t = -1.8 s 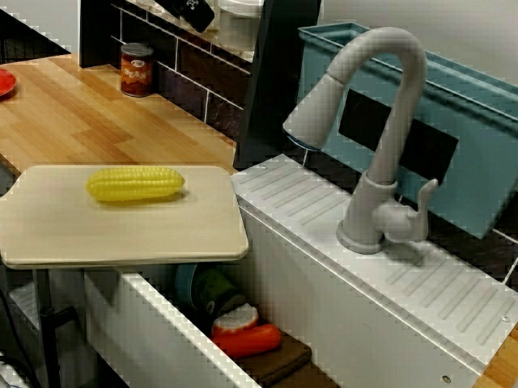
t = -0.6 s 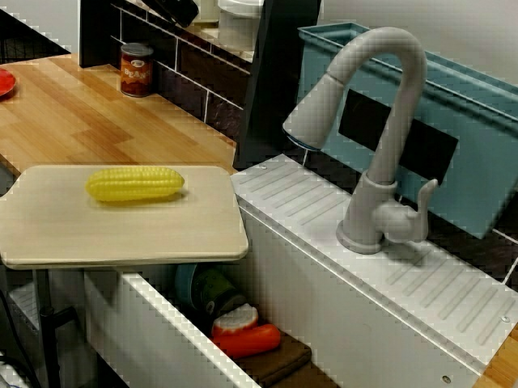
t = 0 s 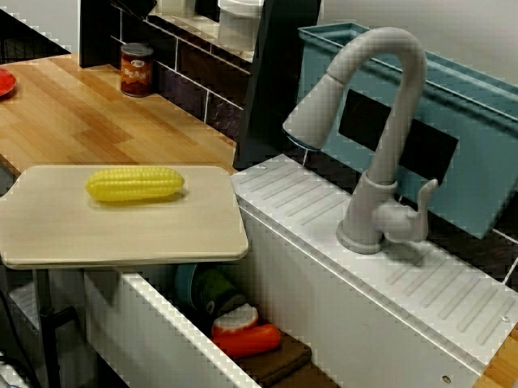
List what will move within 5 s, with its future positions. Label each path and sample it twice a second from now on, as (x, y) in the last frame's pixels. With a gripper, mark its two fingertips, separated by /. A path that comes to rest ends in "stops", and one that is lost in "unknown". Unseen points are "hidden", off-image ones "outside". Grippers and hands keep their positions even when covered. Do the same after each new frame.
cream plastic jug: (168, 0) (144, 0) (130, 8) (145, 39) (159, 76) (161, 107) (161, 121) (160, 127) stops
black robot gripper: (151, 11)/(148, 5) (128, 15)/(127, 8) (115, 37)/(115, 29) (130, 75)/(131, 65) (142, 113)/(143, 103) (141, 142)/(143, 131) (139, 154)/(141, 143) (139, 158)/(141, 146) (138, 159)/(141, 146) (138, 159)/(140, 146) (138, 159)/(140, 141)

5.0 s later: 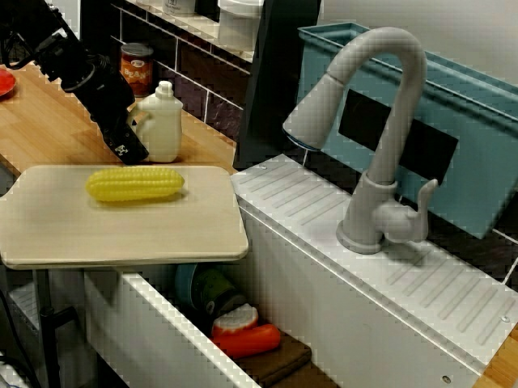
black robot gripper: (138, 159)/(140, 141) (139, 160)/(136, 121) (137, 160)/(130, 106) (130, 155)/(120, 95) (117, 142)/(109, 87) (102, 132)/(100, 96) (88, 125)/(91, 99) (83, 129)/(89, 101) (85, 139)/(91, 108) (107, 167)/(114, 133) (125, 170)/(131, 136)

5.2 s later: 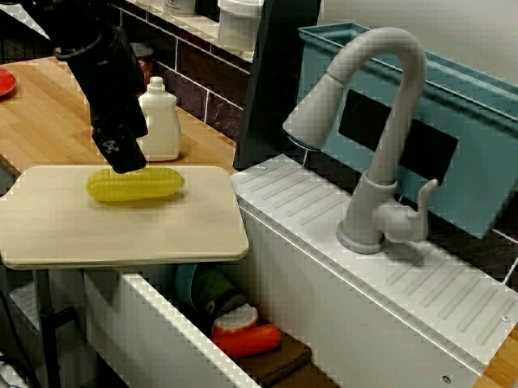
yellow corn cob: (134, 184) (134, 184) (134, 184) (135, 185) (141, 188) (130, 180) (125, 145) (113, 120) (89, 83) (85, 84) (80, 86)
black robot gripper: (132, 169)/(138, 135) (140, 185)/(146, 149) (135, 197)/(142, 160) (133, 204)/(140, 168) (137, 214)/(143, 183) (126, 205)/(132, 181) (121, 170)/(126, 147) (112, 143)/(115, 121) (91, 105)/(88, 85) (89, 105)/(82, 86) (86, 106)/(76, 86)

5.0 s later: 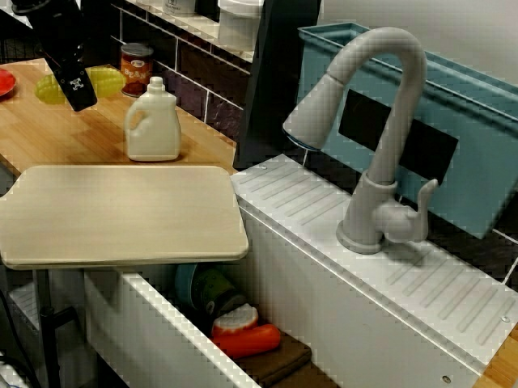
yellow corn cob: (80, 86) (88, 87) (95, 89) (102, 91) (104, 95) (103, 108) (105, 116) stops
black robot gripper: (86, 106)/(76, 86) (94, 107)/(83, 88) (102, 109)/(89, 89) (109, 111)/(95, 91) (110, 114)/(97, 94) (112, 120)/(90, 98) (111, 128)/(87, 103) (105, 129)/(81, 105) (90, 115)/(66, 95) (75, 98)/(52, 84) (72, 90)/(46, 77)

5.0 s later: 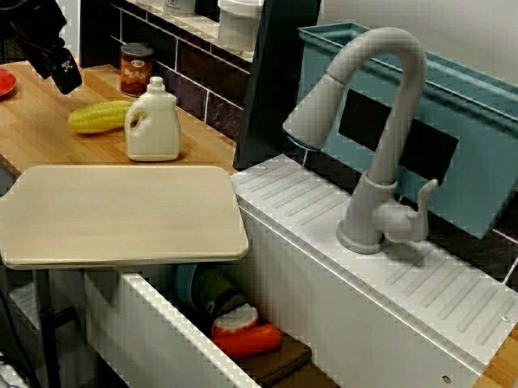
cream plastic jug: (154, 124) (154, 124) (154, 124) (154, 124) (154, 124) (154, 124) (154, 124) (154, 124) (154, 124) (162, 148) (166, 162)
black robot gripper: (72, 90)/(46, 77) (68, 76)/(43, 65) (66, 74)/(40, 65) (72, 84)/(47, 75) (107, 90)/(83, 79) (128, 91)/(107, 81) (132, 82)/(125, 79) (129, 97)/(123, 94) (130, 112)/(124, 109) (142, 132)/(135, 127) (137, 136)/(130, 130)

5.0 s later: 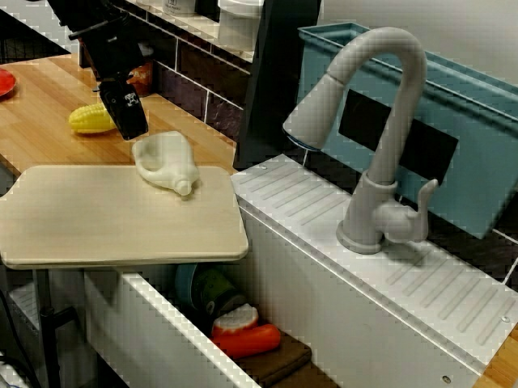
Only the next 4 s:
cream plastic jug: (166, 162) (166, 162) (166, 162) (166, 162) (166, 162) (166, 162) (166, 162) (170, 169) (179, 185)
black robot gripper: (137, 136)/(130, 130) (129, 122)/(123, 117) (125, 123)/(108, 120) (133, 121)/(113, 115) (141, 118)/(118, 109) (149, 122)/(126, 111) (157, 129)/(135, 119) (163, 139)/(142, 130) (168, 154)/(149, 147)

